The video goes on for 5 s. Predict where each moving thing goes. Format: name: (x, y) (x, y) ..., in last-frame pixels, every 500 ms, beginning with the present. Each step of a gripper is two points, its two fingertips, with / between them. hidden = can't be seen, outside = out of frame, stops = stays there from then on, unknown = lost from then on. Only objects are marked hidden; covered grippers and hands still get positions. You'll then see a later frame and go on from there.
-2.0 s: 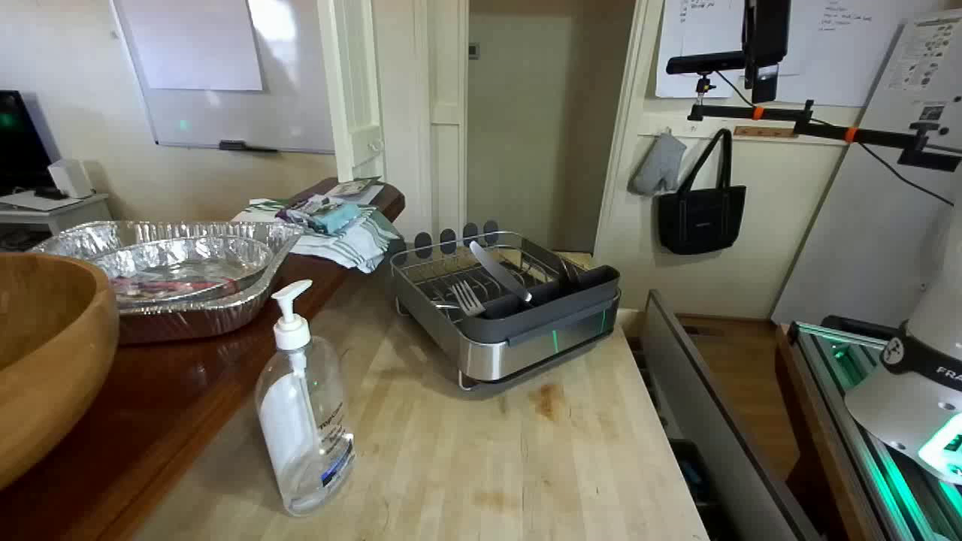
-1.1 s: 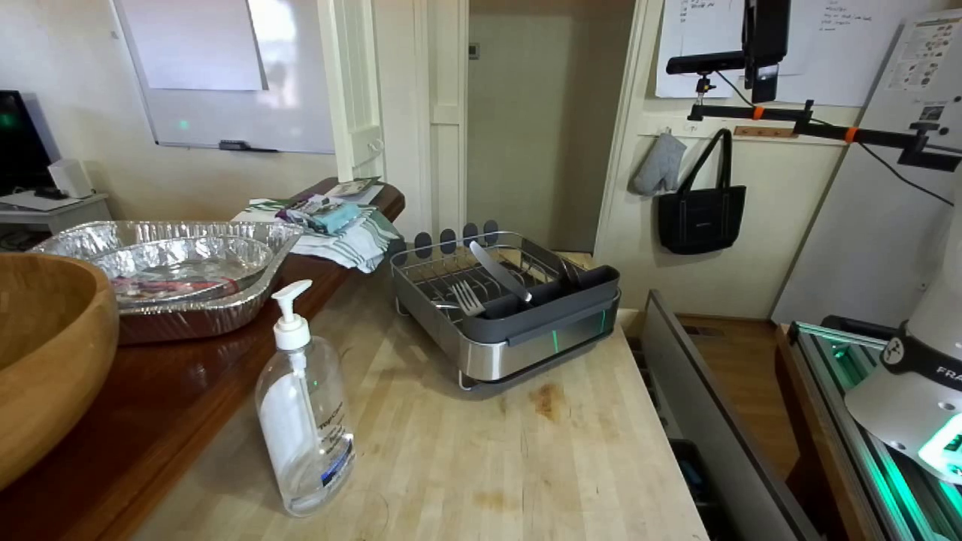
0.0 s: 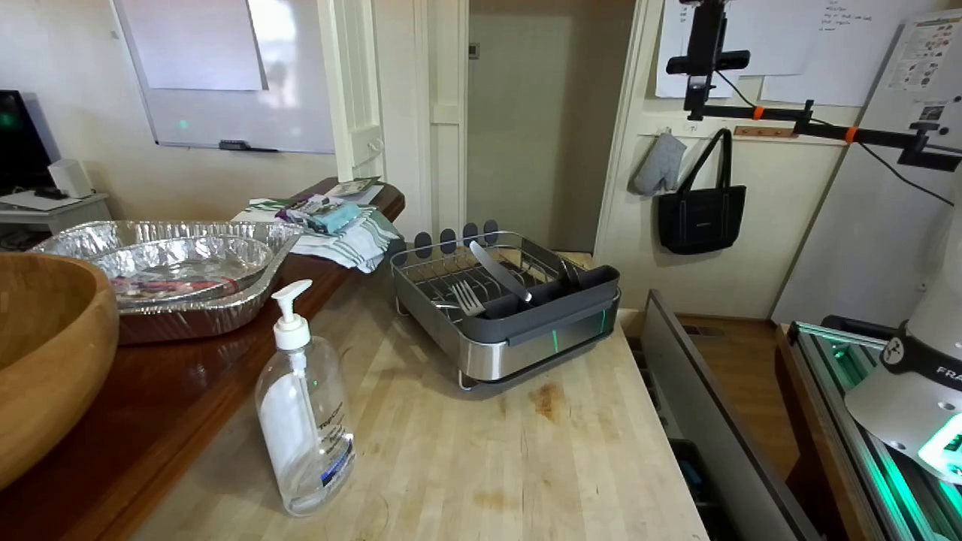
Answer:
gripper: (699, 102)/(695, 111) (669, 121)/(660, 129) (658, 134)/(637, 141) (620, 186)/(587, 191) (597, 220)/(560, 226) (591, 243)/(552, 251) (586, 260)/(546, 268) (588, 268)/(547, 277) (586, 268)/(546, 278) (585, 265)/(551, 280) (588, 268)/(562, 285)

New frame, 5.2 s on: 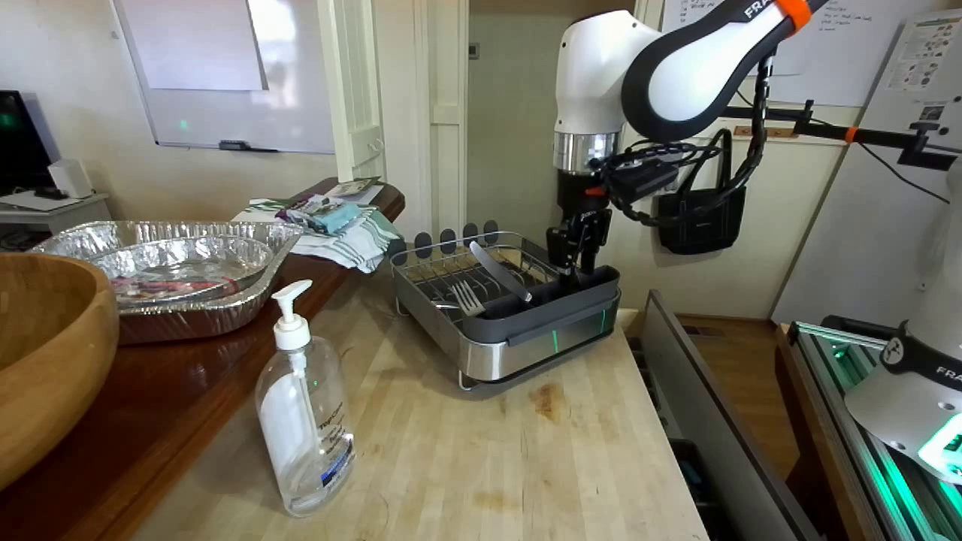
metal spoon: (577, 290) (579, 291) (577, 284) (574, 271) (570, 249) (567, 244) (563, 243) (560, 247) (556, 255) (554, 265) (552, 275)
gripper: (586, 273)/(567, 286) (579, 279)/(577, 281) (576, 269)/(575, 269) (571, 238)/(570, 238) (570, 212)/(569, 213) (568, 208)/(567, 209) (565, 208)/(564, 209) (562, 210)/(562, 210) (556, 218)/(555, 218) (553, 229)/(552, 230) (553, 249)/(552, 249)

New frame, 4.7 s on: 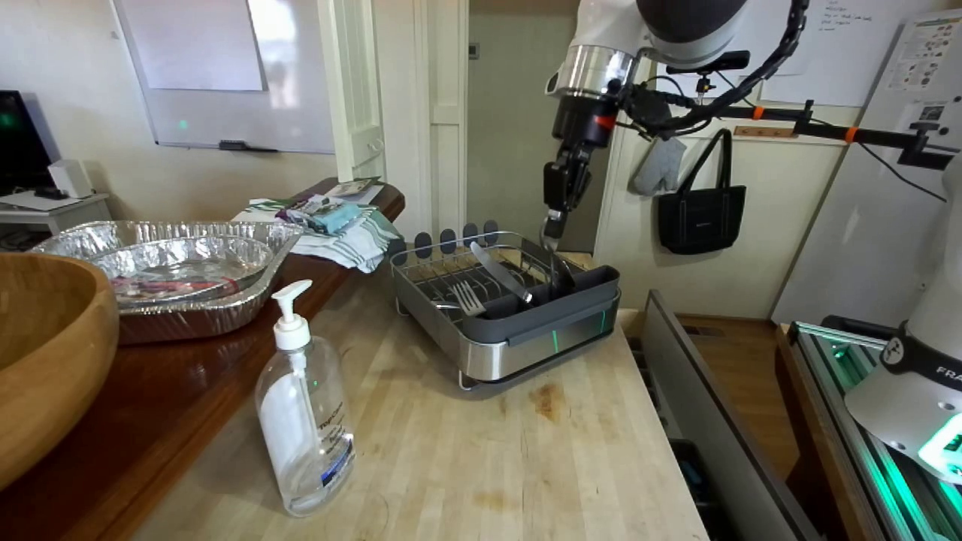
metal spoon: (553, 269) (552, 278) (550, 282) (548, 284) (544, 288) stops
large metal spoon: (580, 284) (580, 284) (580, 284) (580, 284) (580, 284) (580, 284) (580, 284) (580, 284) (579, 279) (579, 266) (577, 250)
gripper: (553, 237)/(552, 237) (552, 252)/(551, 253) (549, 257)/(548, 257) (552, 259)/(545, 262) (558, 240)/(540, 246) (578, 230)/(558, 242) (581, 253)/(562, 267) (573, 268)/(564, 275) (565, 260)/(563, 261) (569, 240)/(568, 240) (568, 209)/(567, 210)

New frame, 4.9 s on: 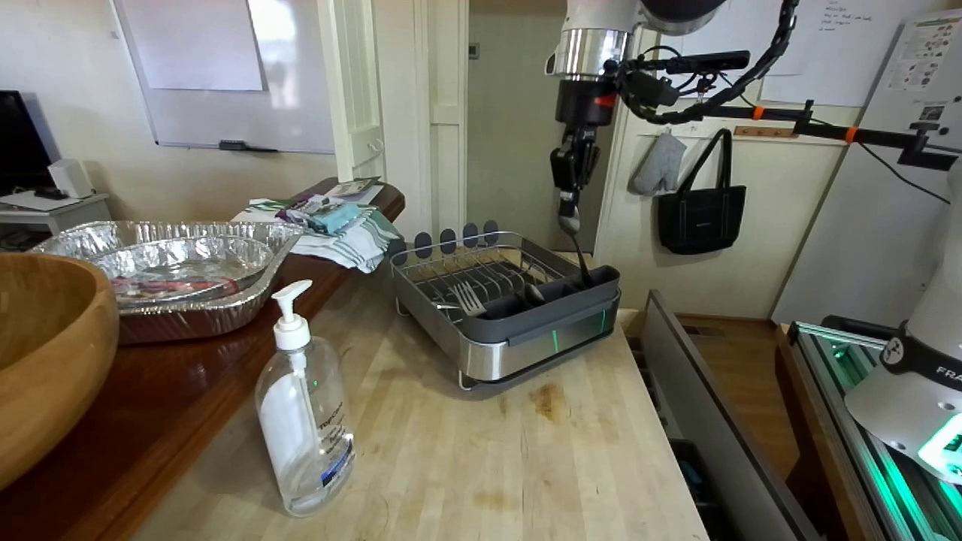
large metal spoon: (579, 251) (572, 247) (566, 244) (560, 248) (553, 254) (559, 269) (542, 282) stops
gripper: (568, 215)/(567, 216) (567, 208)/(565, 209) (558, 207)/(557, 207) (548, 201)/(546, 201) (547, 217)/(546, 218) (551, 235)/(550, 235) (556, 242)/(549, 244) (559, 235)/(543, 239) (548, 212)/(518, 213) (530, 216)/(492, 215) (520, 230)/(479, 234)

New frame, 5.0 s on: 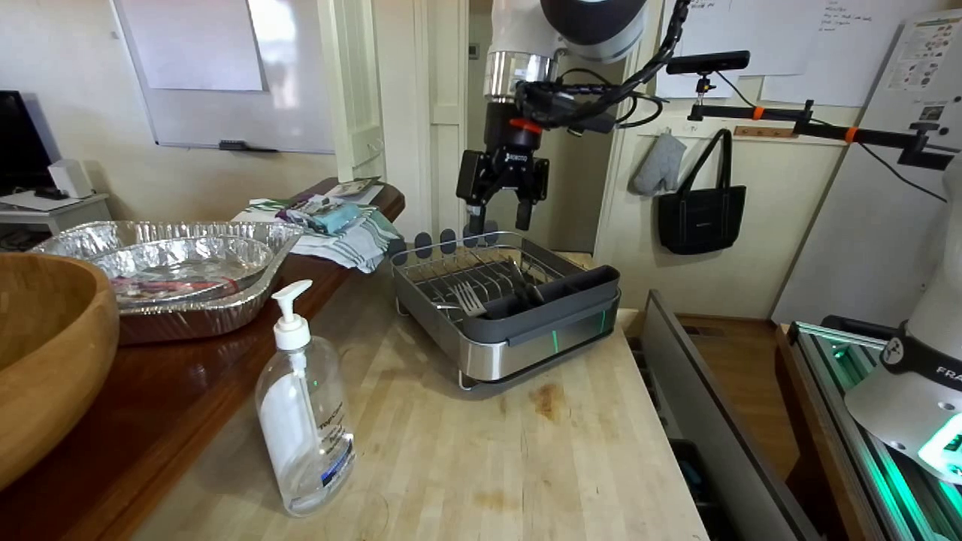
metal table knife: (504, 277) (504, 277) (504, 276) (507, 273) (514, 266) (520, 258) (527, 247) (533, 232) (535, 220) (533, 220) (527, 235)
gripper: (520, 230)/(479, 234) (506, 244)/(465, 251) (488, 259)/(471, 263) (485, 248)/(478, 250) (498, 225)/(494, 226) (511, 207)/(509, 208) (522, 190)/(520, 190) (530, 166)/(529, 166) (536, 151)/(534, 151) (538, 139)/(537, 139) (540, 136)/(538, 136)

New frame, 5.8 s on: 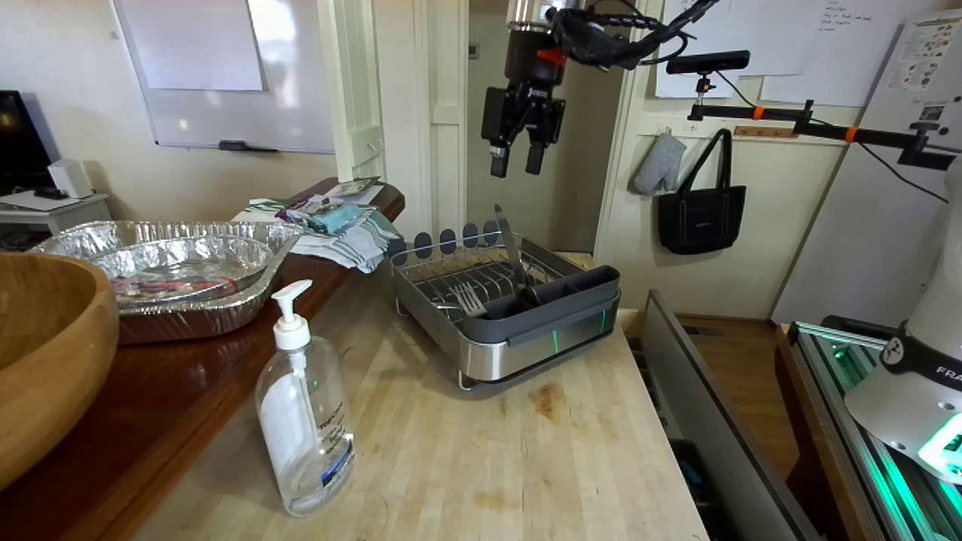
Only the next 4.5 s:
gripper: (531, 173)/(501, 177) (513, 205)/(477, 211) (507, 234)/(477, 241) (496, 245)/(488, 248) (501, 235)/(498, 236) (514, 211)/(511, 212) (516, 182)/(513, 183) (522, 179)/(520, 180) (528, 187)/(520, 192) (522, 195)/(511, 205)

